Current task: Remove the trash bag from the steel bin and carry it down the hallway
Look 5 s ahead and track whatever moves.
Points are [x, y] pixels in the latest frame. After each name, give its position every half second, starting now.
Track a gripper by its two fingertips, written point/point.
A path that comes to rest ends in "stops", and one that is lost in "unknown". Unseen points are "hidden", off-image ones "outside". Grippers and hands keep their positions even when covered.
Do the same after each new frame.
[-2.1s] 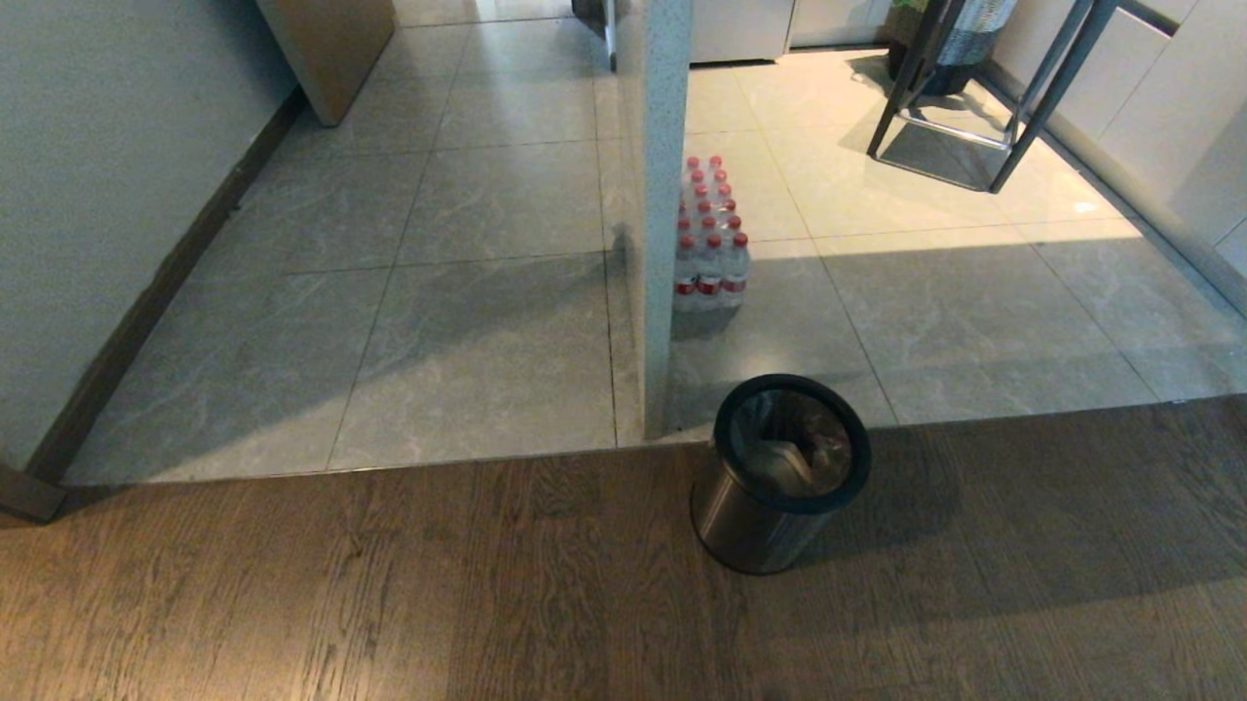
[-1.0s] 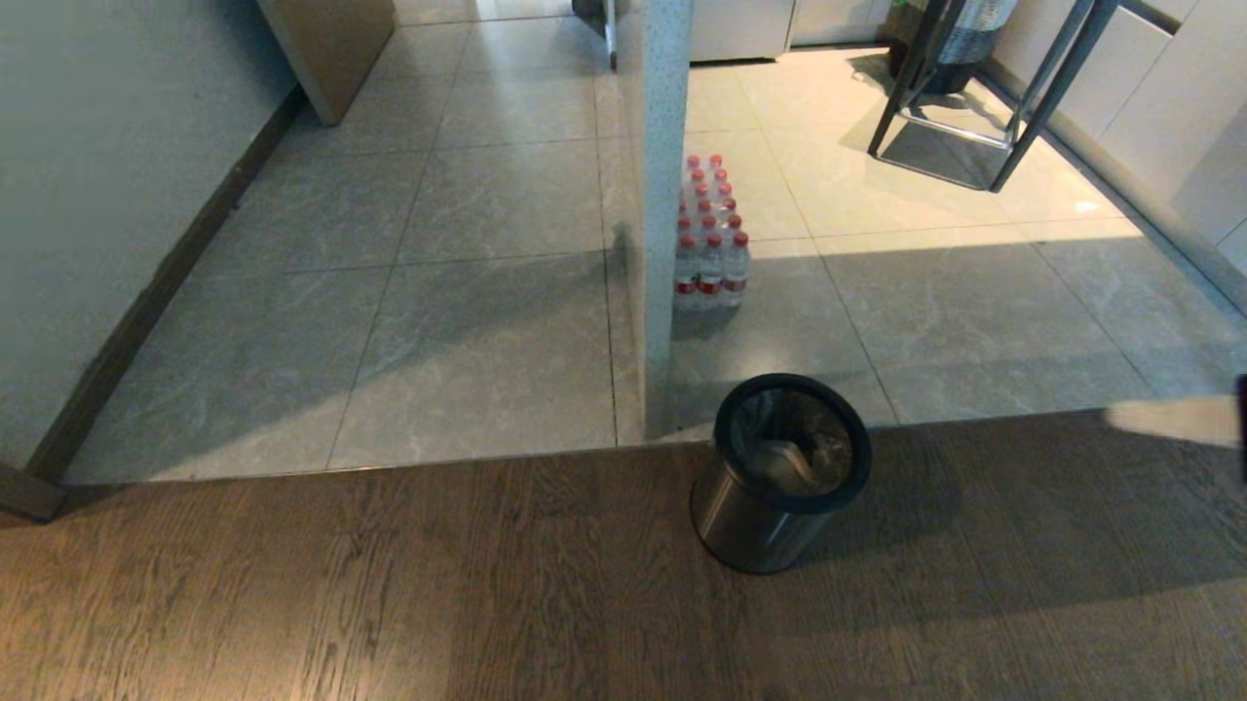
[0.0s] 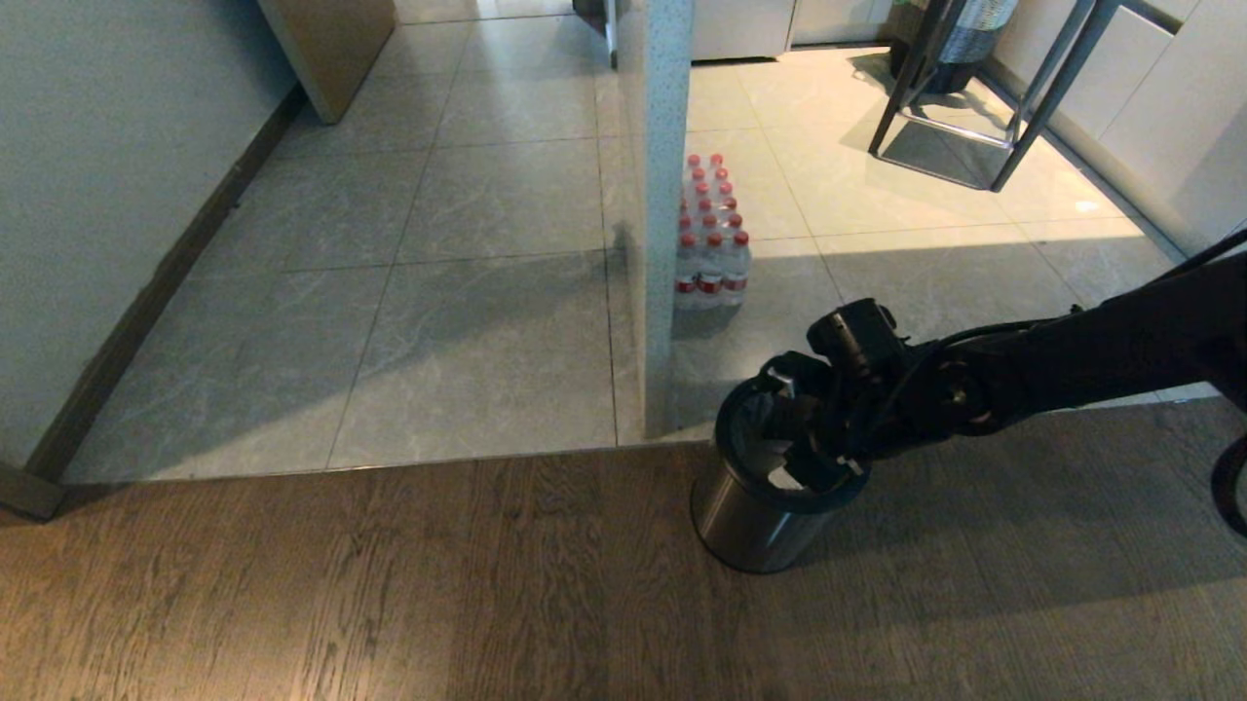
steel bin shell with black rim: [779, 473] [779, 473] [779, 473] [781, 472] [785, 467] [807, 445] [853, 410] [970, 341] [1096, 404] [1158, 458] [1092, 435]
robot's right gripper: [774, 478]/[820, 430] [728, 492]/[773, 439] [717, 511]/[763, 458] [726, 496]/[749, 471] [736, 476]/[746, 465] [756, 446]/[767, 435] [798, 390]/[812, 378] [903, 328]/[920, 314] [1107, 310]/[1133, 303] [1127, 389]/[1152, 392] [1033, 376]/[1051, 380]

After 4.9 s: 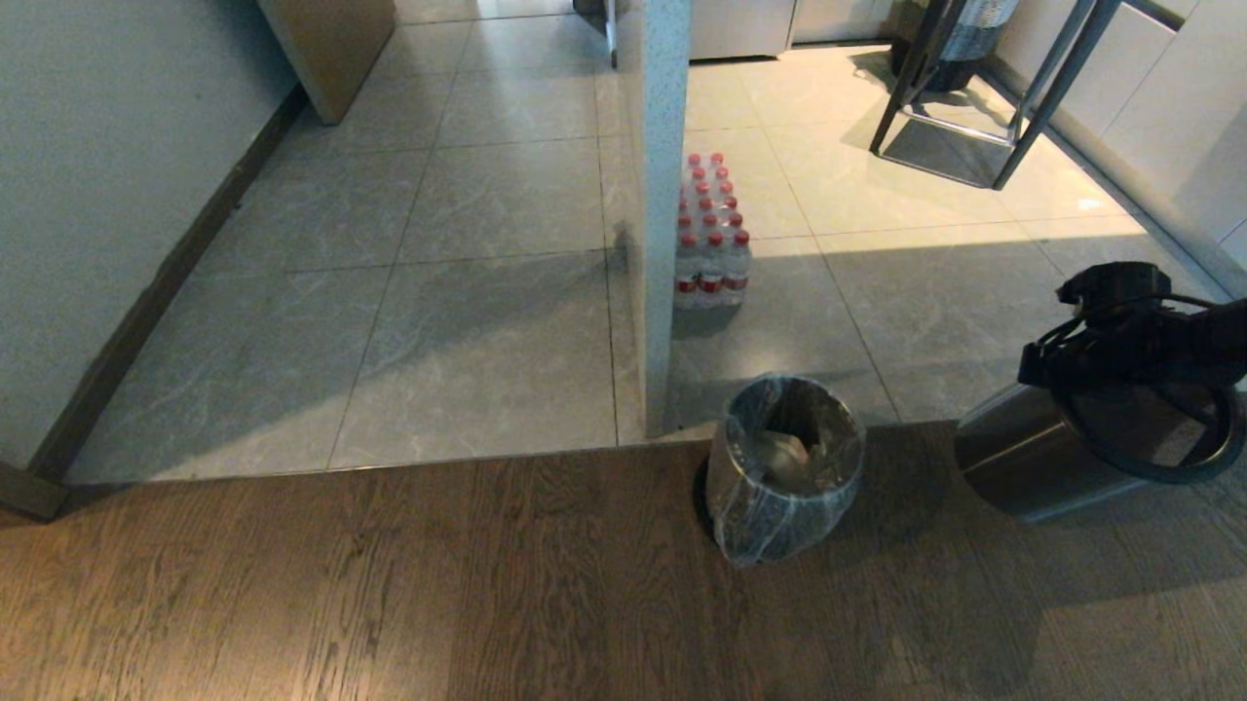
steel bin shell with black rim: [1097, 434] [1062, 440] [1042, 438] stops
translucent plastic trash bag: [783, 469] [783, 469] [783, 469] [783, 469] [783, 469] [783, 469] [778, 468] [758, 461] stops
black inner bucket: [779, 469] [779, 469] [779, 469] [779, 469] [779, 469] [779, 469] [774, 468] [754, 463] stops
robot's right gripper: [1042, 373]/[1060, 376] [1008, 393]/[1024, 396] [992, 394]/[1042, 402] [994, 367]/[995, 367] [935, 446]/[937, 445] [885, 459]/[886, 459] [854, 453]/[855, 453] [838, 451]/[840, 450] [840, 430]/[842, 430] [823, 430]/[825, 430] [824, 443]/[826, 442]

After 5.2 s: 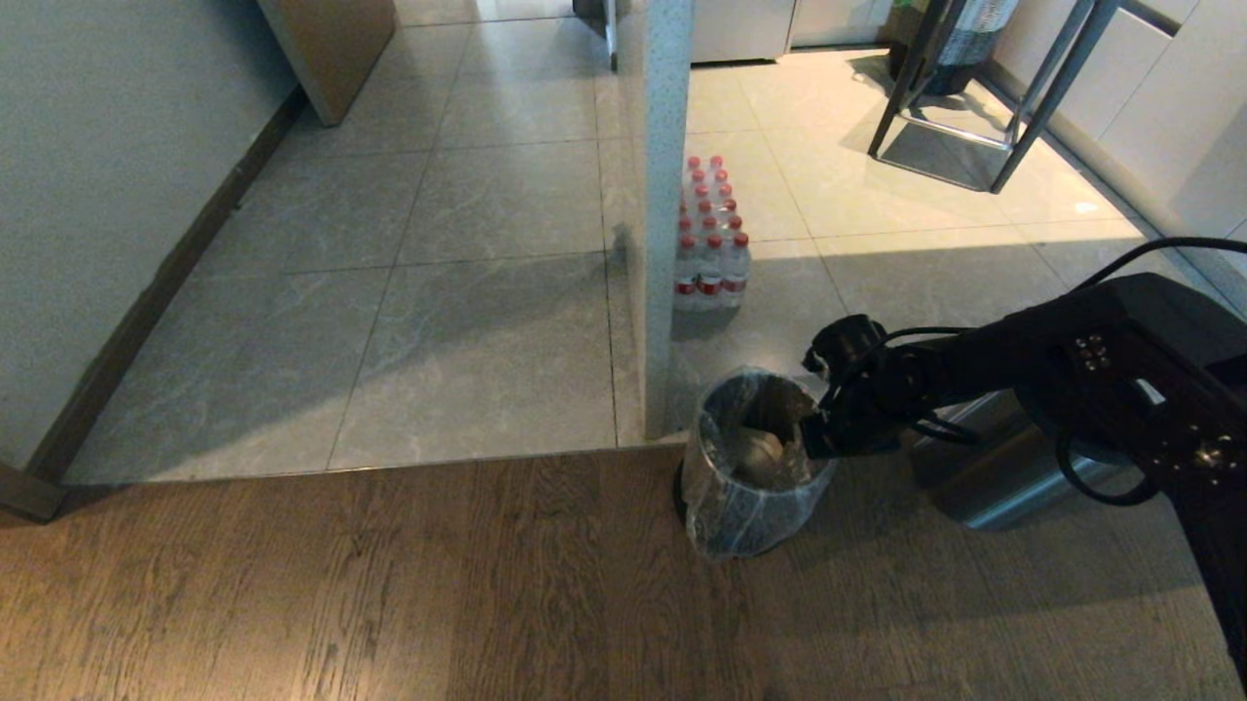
robot's right gripper: [824, 450]/[826, 450] [815, 455]/[816, 455] [782, 449]/[784, 449] [751, 424]/[753, 424] [755, 417]/[756, 417] [730, 422]/[731, 423] [709, 435]/[711, 435] [707, 447]/[708, 447] [713, 448]/[714, 448] [739, 436]/[741, 436] [754, 422]/[755, 422]

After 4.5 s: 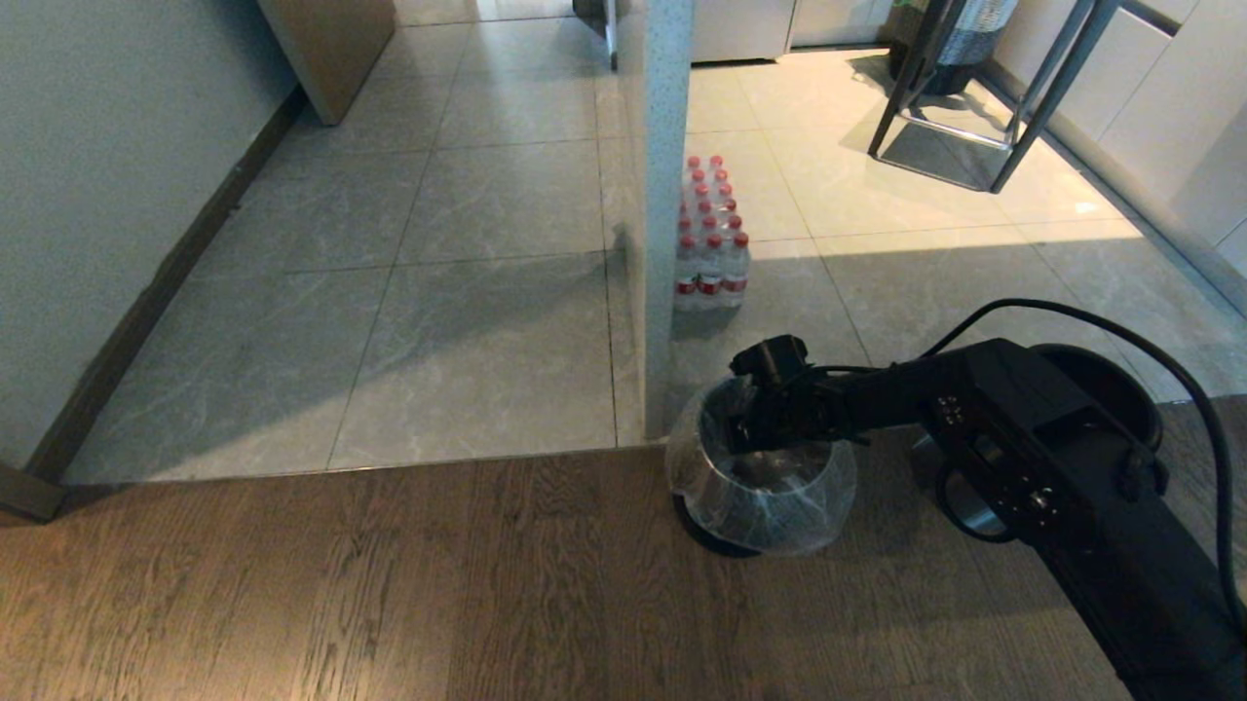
robot's right gripper: [740, 436]/[742, 436] [755, 420]/[757, 420] [809, 393]/[811, 393] [884, 441]/[886, 441] [894, 486]/[895, 486] [899, 496]/[900, 496] [903, 498]/[905, 499] [904, 518]/[905, 519] [925, 541]/[927, 542] [908, 522]/[909, 523] [877, 497]/[878, 497]

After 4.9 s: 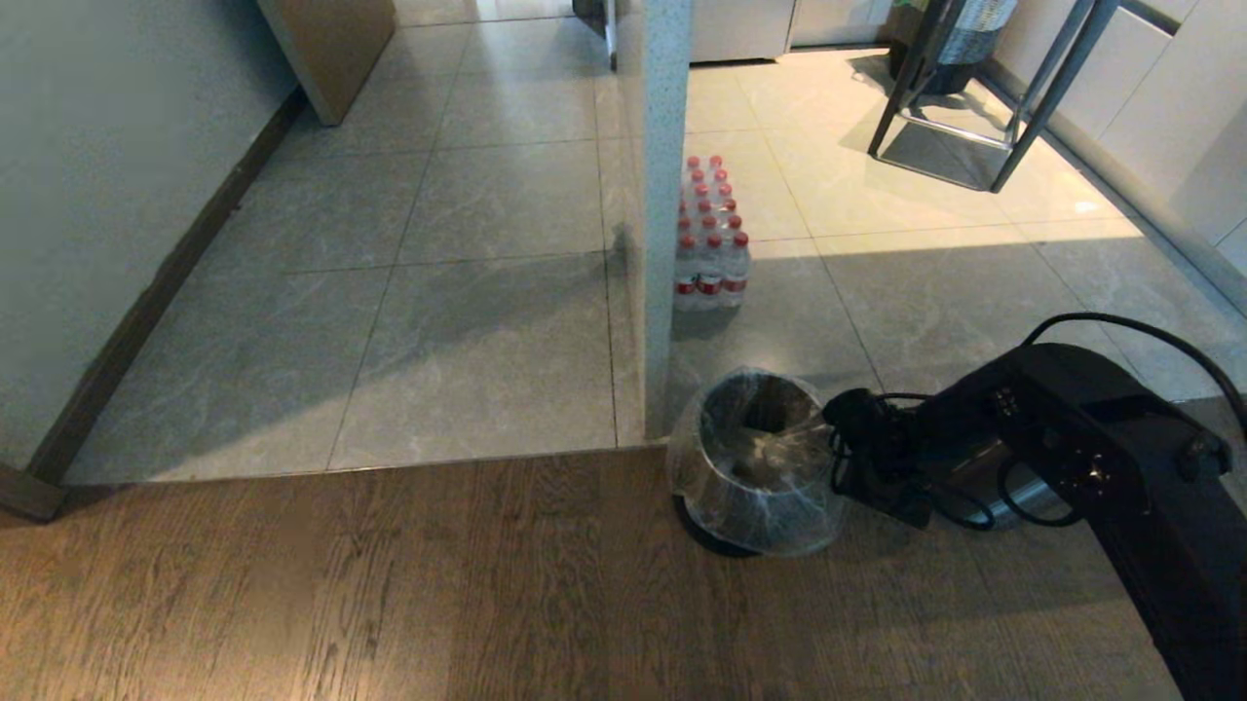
robot's right gripper: [885, 505]/[887, 506] [864, 467]/[865, 468] [894, 458]/[895, 460] [970, 468]/[972, 470] [1017, 508]/[1019, 510] [975, 500]/[978, 501] [986, 534]/[988, 535] [945, 518]/[947, 519] [928, 508]/[930, 509] [938, 522]/[939, 523] [881, 468]/[882, 468]

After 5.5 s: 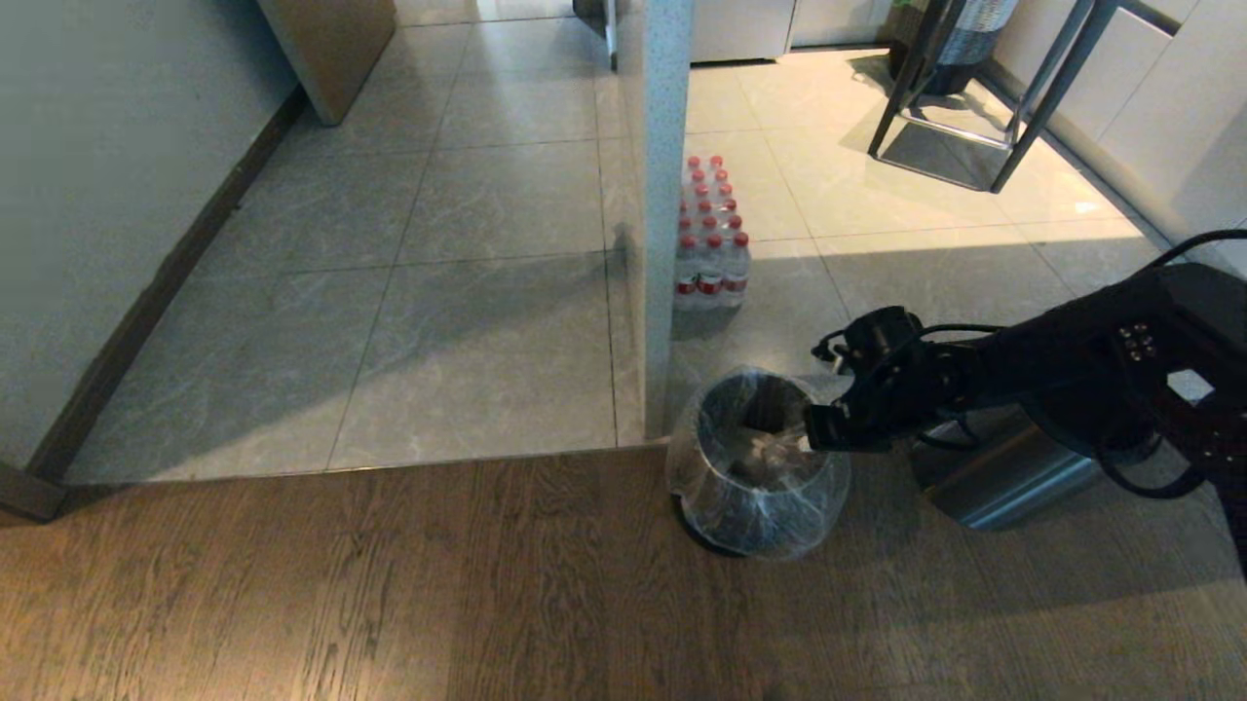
robot's right gripper: [802, 445]/[804, 445] [787, 458]/[789, 458] [782, 459]/[784, 459] [761, 468]/[795, 459] [751, 485]/[800, 466] [748, 495]/[801, 472] [747, 492]/[804, 469] [743, 474]/[804, 458] [742, 460]/[806, 454] [733, 450]/[797, 445] [729, 457]/[793, 454]

